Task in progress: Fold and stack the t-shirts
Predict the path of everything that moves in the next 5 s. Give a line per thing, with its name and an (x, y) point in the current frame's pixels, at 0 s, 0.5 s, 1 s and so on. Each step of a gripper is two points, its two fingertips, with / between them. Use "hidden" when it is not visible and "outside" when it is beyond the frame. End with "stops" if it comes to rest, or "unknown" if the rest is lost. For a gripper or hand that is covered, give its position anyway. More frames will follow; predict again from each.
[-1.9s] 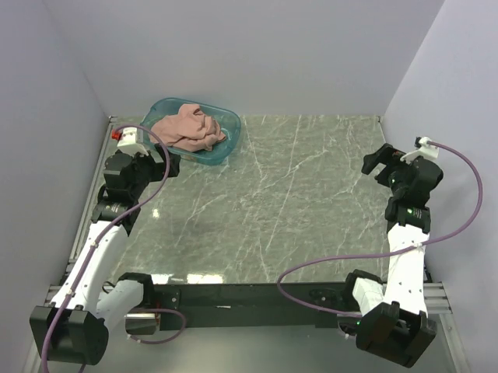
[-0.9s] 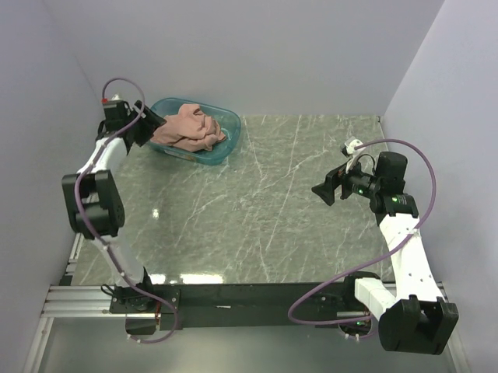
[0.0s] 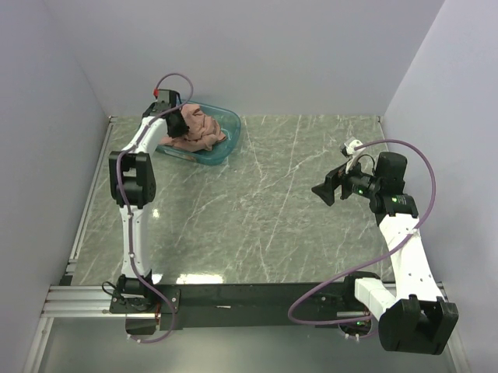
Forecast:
pink t-shirt: (192, 129) (193, 112) (223, 154) (250, 175) (256, 200) (256, 229) (257, 247) stops
robot's left gripper: (183, 134)/(187, 133) (190, 97)/(190, 97) (209, 94)/(209, 94) (248, 157)/(248, 157) (252, 180)/(258, 187) (205, 171)/(230, 180) (199, 193)/(220, 203) (202, 207)/(218, 221) (197, 176)/(217, 189) (213, 110)/(232, 114) (223, 128)/(239, 133)
robot's right gripper: (313, 187)/(330, 173) (315, 186)/(333, 172) (325, 183)/(344, 170) (327, 183)/(346, 171) (328, 183)/(347, 171) (323, 189)/(340, 175) (311, 202)/(324, 185) (309, 207)/(321, 189) stops

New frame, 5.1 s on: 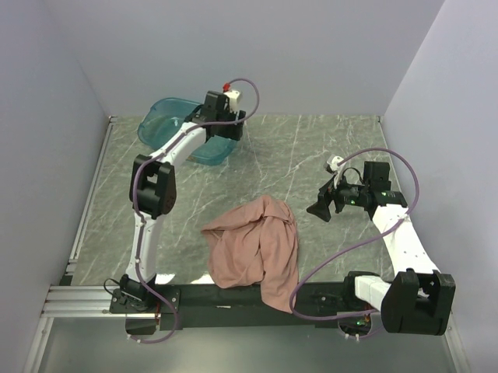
teal plastic bin: (190, 131) (187, 131) (171, 143) (151, 151) (149, 155) (149, 155) (144, 153) (137, 150) (130, 147) stops
robot's left gripper: (226, 131)/(242, 136) (232, 145)/(236, 147) (205, 174)/(209, 177) (176, 176)/(191, 190) (169, 120)/(182, 115) (172, 144)/(190, 129) (179, 146)/(182, 144) (171, 161)/(174, 161) (162, 154)/(169, 155) (151, 140)/(175, 138) (175, 161)/(196, 161)

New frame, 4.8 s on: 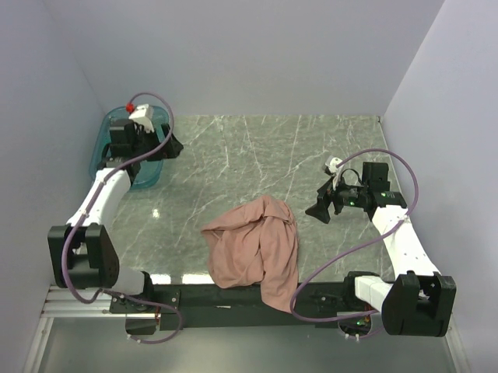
robot's left gripper: (160, 148)/(182, 146) (203, 184)/(224, 193) (205, 186)/(225, 196) (199, 183)/(220, 193) (207, 193)/(225, 202) (219, 204)/(234, 213) (221, 207)/(236, 216) (224, 211)/(238, 219) (226, 214)/(242, 226) (222, 204)/(239, 215) (227, 212)/(236, 219)
robot's right gripper: (306, 210)/(316, 192) (303, 214)/(312, 195) (301, 217)/(309, 198) (295, 222)/(302, 203) (288, 227)/(294, 211) (280, 220)/(287, 207) (279, 212)/(281, 210) (295, 192)/(295, 192) (302, 187)/(302, 187) stops

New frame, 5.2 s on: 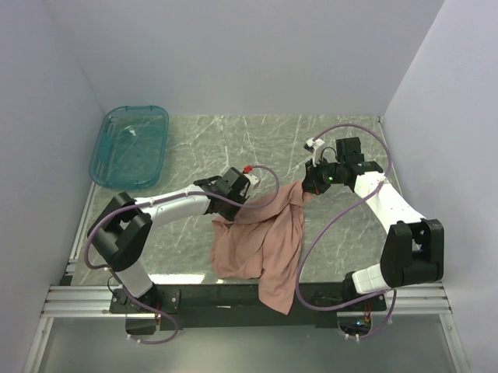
pink t-shirt: (264, 242) (264, 237) (264, 207) (279, 125) (279, 148) (272, 196) (270, 200) (265, 210) stops
robot's left gripper: (230, 213)/(233, 215) (233, 207)/(233, 207) (223, 153)/(223, 153) (226, 64)/(226, 64) (220, 116)/(220, 116) (220, 206)/(220, 206) (222, 213)/(222, 213) (210, 206)/(225, 213) (191, 185)/(214, 193) (181, 182)/(207, 189) (182, 182)/(207, 189)
robot's right gripper: (300, 188)/(300, 188) (303, 188)/(303, 188) (317, 138)/(317, 138) (364, 43)/(364, 43) (348, 123)/(348, 123) (302, 243)/(302, 243) (300, 238)/(300, 238) (305, 243)/(306, 226) (315, 197)/(326, 186) (313, 150)/(326, 150) (312, 156)/(323, 158)

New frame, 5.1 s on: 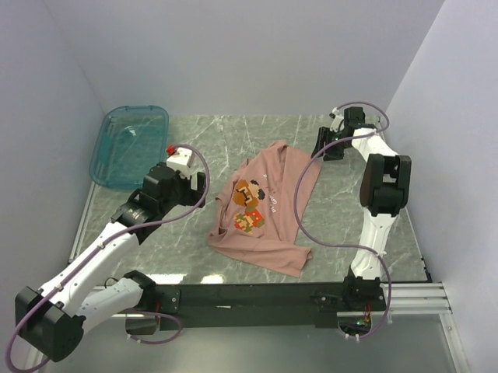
pink t-shirt: (265, 210) (265, 210) (265, 210) (265, 210) (265, 210) (265, 210) (270, 209) (277, 208) (281, 207) (285, 209) (289, 211)
robot's left gripper: (182, 182)/(207, 189) (182, 183)/(207, 189) (182, 183)/(207, 189) (183, 183)/(208, 190) (183, 183)/(208, 190) (184, 183)/(208, 190) (191, 185)/(214, 193) (211, 184)/(228, 186) (227, 184)/(232, 184) (202, 161)/(202, 161) (208, 213)/(208, 213)
robot's right gripper: (312, 157)/(323, 159) (313, 164)/(319, 165) (317, 169)/(317, 169) (318, 164)/(327, 165) (314, 167)/(321, 168) (317, 169)/(317, 169) (344, 175)/(344, 175) (360, 186)/(360, 186) (362, 190)/(362, 190) (394, 198)/(394, 198) (397, 232)/(400, 232)

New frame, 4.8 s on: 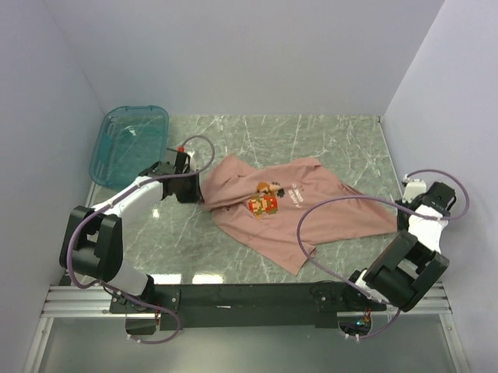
robot's left gripper: (204, 201)/(204, 201) (200, 213)/(213, 210) (181, 190)/(200, 189) (181, 193)/(200, 192) (183, 193)/(201, 192) (186, 192)/(204, 192) stops
robot's right gripper: (401, 228)/(401, 228) (354, 218)/(366, 211) (304, 168)/(312, 160) (297, 171)/(304, 165) (302, 179)/(302, 179) (315, 235)/(318, 228) (296, 181)/(301, 176) (284, 195)/(286, 194) (273, 192)/(273, 192) (287, 205)/(290, 198) (303, 197)/(307, 190)

